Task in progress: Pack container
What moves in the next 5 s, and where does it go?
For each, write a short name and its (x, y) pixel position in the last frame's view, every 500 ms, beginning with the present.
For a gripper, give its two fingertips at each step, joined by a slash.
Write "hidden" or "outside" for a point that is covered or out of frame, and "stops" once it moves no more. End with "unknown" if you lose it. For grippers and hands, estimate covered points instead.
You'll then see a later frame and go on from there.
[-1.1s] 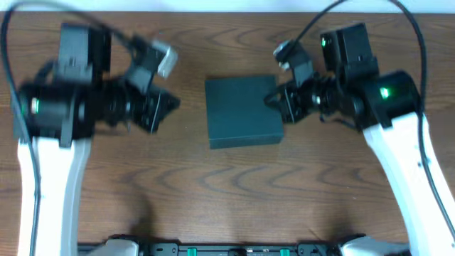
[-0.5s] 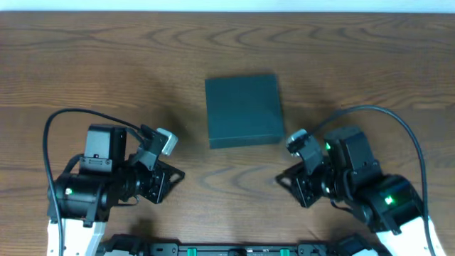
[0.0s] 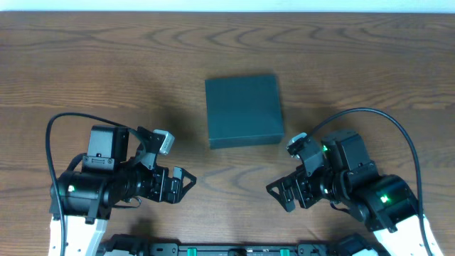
left gripper: (196, 179)/(178, 169) (177, 165)/(146, 158) (167, 161)/(127, 161) (158, 157)/(109, 164) (156, 156)/(105, 164) stops
right gripper: (267, 188)/(293, 171) (267, 188)/(293, 171) (267, 188)/(293, 171) (267, 188)/(293, 171) (267, 188)/(293, 171) (269, 183)/(296, 166) (271, 184)/(300, 164) (272, 204)/(299, 176) stops

